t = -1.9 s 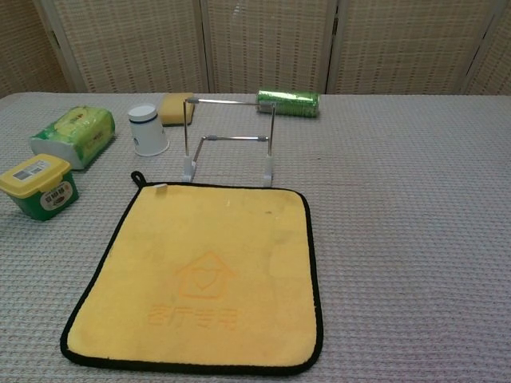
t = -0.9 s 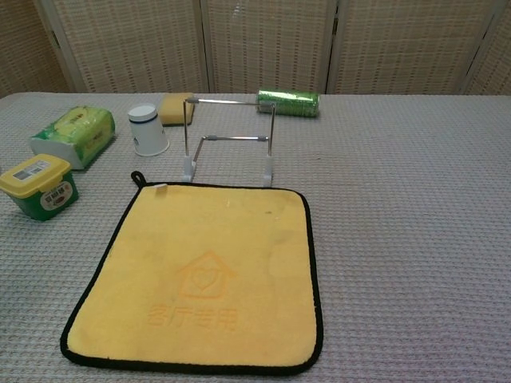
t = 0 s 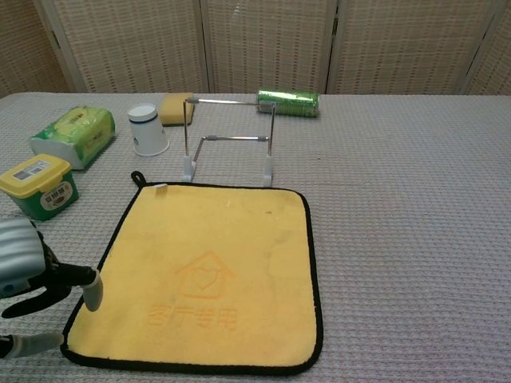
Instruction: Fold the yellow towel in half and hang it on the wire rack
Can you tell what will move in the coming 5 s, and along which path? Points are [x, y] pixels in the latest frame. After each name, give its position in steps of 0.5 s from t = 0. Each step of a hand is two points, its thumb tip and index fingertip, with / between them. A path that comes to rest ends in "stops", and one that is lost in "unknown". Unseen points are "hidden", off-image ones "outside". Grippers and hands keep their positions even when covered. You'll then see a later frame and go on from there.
left robot hand: [61, 339]/[93, 309] [71, 359]/[101, 330] [69, 356]/[98, 327] [68, 355]/[97, 327] [80, 351]/[106, 324] [88, 336]/[106, 315] [93, 323]/[103, 310] [95, 319]/[105, 304] [91, 321]/[101, 305] [86, 323]/[96, 307] [84, 324]/[93, 307]
right robot hand: outside outside outside outside outside outside outside outside [370, 312]/[342, 281] [324, 360]/[301, 336] [306, 365]/[287, 344]

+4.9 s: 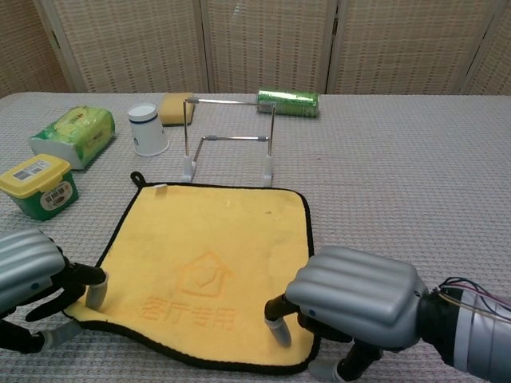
yellow towel with dark backing: [207, 267] [205, 267] [207, 251] [210, 234] [210, 228] [209, 223] [210, 222] [211, 221] [213, 219] stops
left robot hand: [84, 325]/[93, 308] [82, 322]/[93, 305] [91, 283]/[95, 265] [108, 230]/[113, 209] [125, 207]/[127, 186] [131, 199]/[134, 179] [133, 201]/[146, 178] [124, 195]/[146, 160] [114, 191]/[140, 149] [107, 191]/[133, 148] [98, 192]/[124, 149]
right robot hand: [309, 366]/[287, 345] [294, 360]/[287, 343] [288, 310]/[287, 294] [289, 254]/[291, 239] [283, 227]/[286, 213] [278, 216]/[281, 204] [275, 209]/[278, 198] [277, 203]/[279, 192] [284, 199]/[286, 188] [286, 192]/[273, 163] [299, 200]/[276, 164]

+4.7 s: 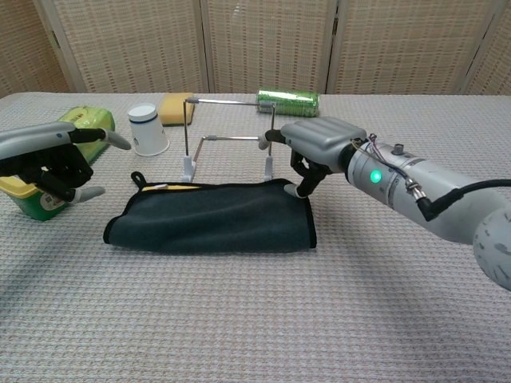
yellow towel with dark backing: [214, 218] [214, 218] [214, 218] [214, 218] [213, 217] [212, 195] [232, 133] [236, 91] [229, 86] [220, 90] [217, 95]
left robot hand: [104, 190]/[129, 148] [94, 193]/[120, 151] [86, 196]/[113, 154] [82, 198]/[109, 156] [80, 197]/[107, 156] [79, 196]/[106, 154] [74, 195]/[103, 151] [68, 199]/[97, 154] [60, 202]/[88, 158] [52, 206]/[80, 162] [41, 212]/[67, 169]
right robot hand: [285, 188]/[262, 147] [308, 208]/[285, 175] [322, 224]/[296, 197] [317, 226]/[287, 206] [304, 220]/[279, 203] [286, 170]/[264, 151] [278, 65]/[258, 48] [269, 9]/[252, 0] [248, 5]/[234, 0] [228, 11]/[214, 0] [222, 18]/[204, 0]

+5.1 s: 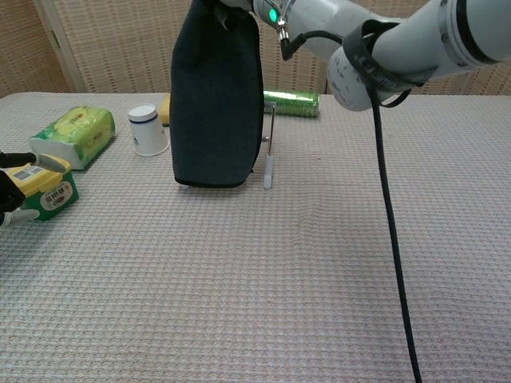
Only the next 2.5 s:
yellow towel with dark backing: [216, 96] [216, 110] [216, 136] stops
left robot hand: [38, 214]/[65, 170] [38, 215]/[63, 171] [34, 205]/[60, 160] [28, 174]/[52, 134] [0, 148]/[18, 104] outside
right robot hand: [221, 19]/[203, 0] [227, 27]/[204, 0] [244, 22]/[228, 0] [307, 27]/[287, 0] [497, 26]/[491, 0] outside

